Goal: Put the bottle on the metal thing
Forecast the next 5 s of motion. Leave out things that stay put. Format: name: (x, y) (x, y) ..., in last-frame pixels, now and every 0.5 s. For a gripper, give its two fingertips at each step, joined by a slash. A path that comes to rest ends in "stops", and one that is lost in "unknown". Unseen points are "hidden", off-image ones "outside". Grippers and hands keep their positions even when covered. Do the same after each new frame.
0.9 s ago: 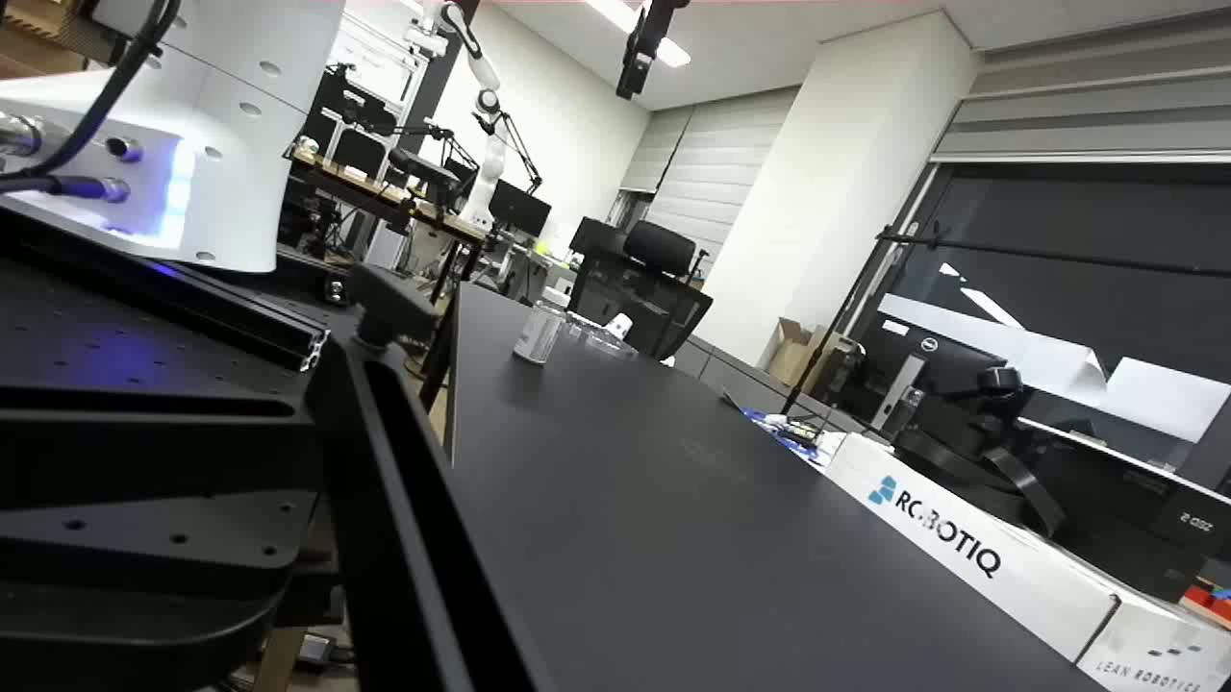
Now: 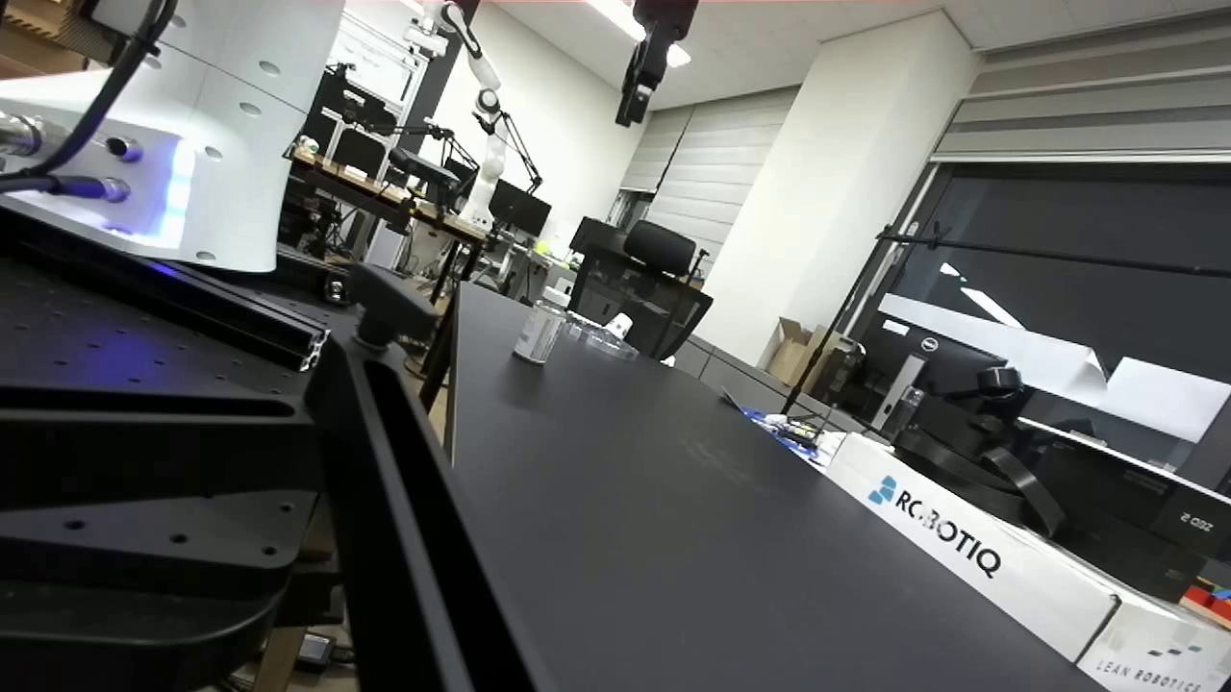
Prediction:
small clear bottle: (542, 325) (542, 325) (542, 325) (542, 325) (542, 325) (543, 323) (546, 315) (557, 300) (571, 289) (617, 295) (662, 308)
gripper: (635, 123)/(625, 127) (618, 207)/(606, 202) (590, 262)/(578, 256) (571, 292)/(561, 285) (557, 308)/(548, 300) (553, 323)/(545, 314) (561, 311)/(556, 305) (578, 287)/(574, 281) (575, 290)/(571, 284) (638, 297)/(628, 291) (673, 310)/(661, 303)

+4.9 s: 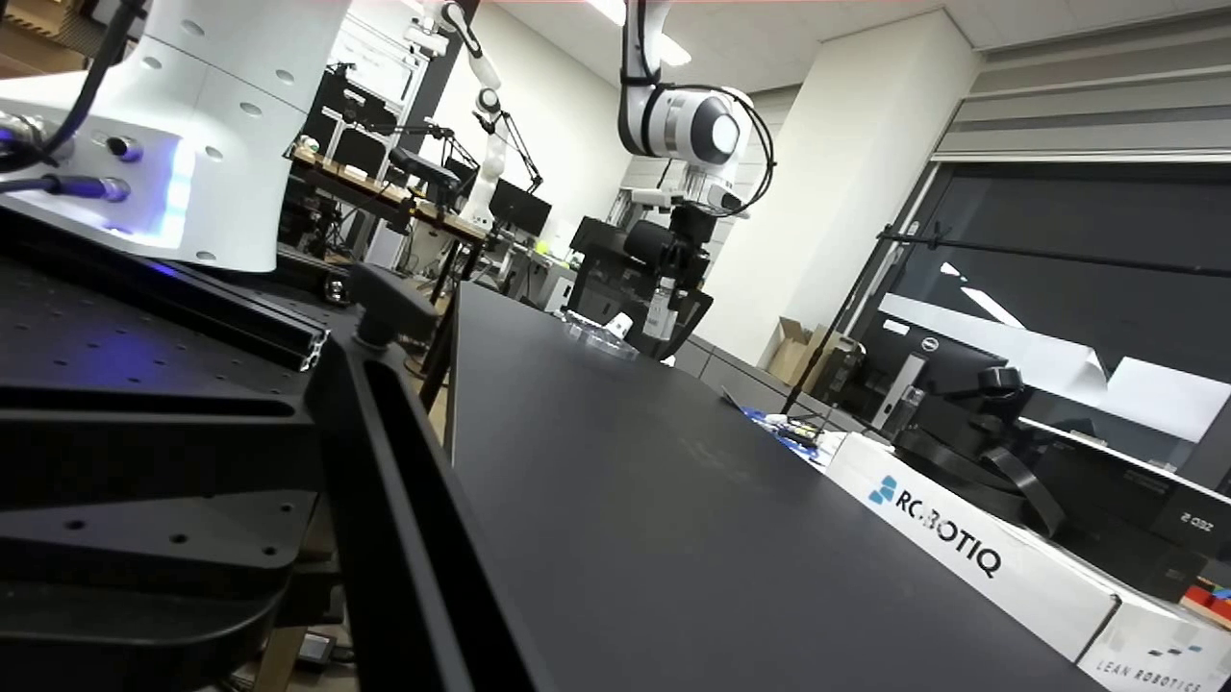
small clear bottle: (664, 308) (651, 310) (639, 312) (626, 315) stops
gripper: (675, 309)/(662, 303) (656, 303)/(643, 296) (648, 311)/(634, 304) (641, 320)/(626, 311) stops

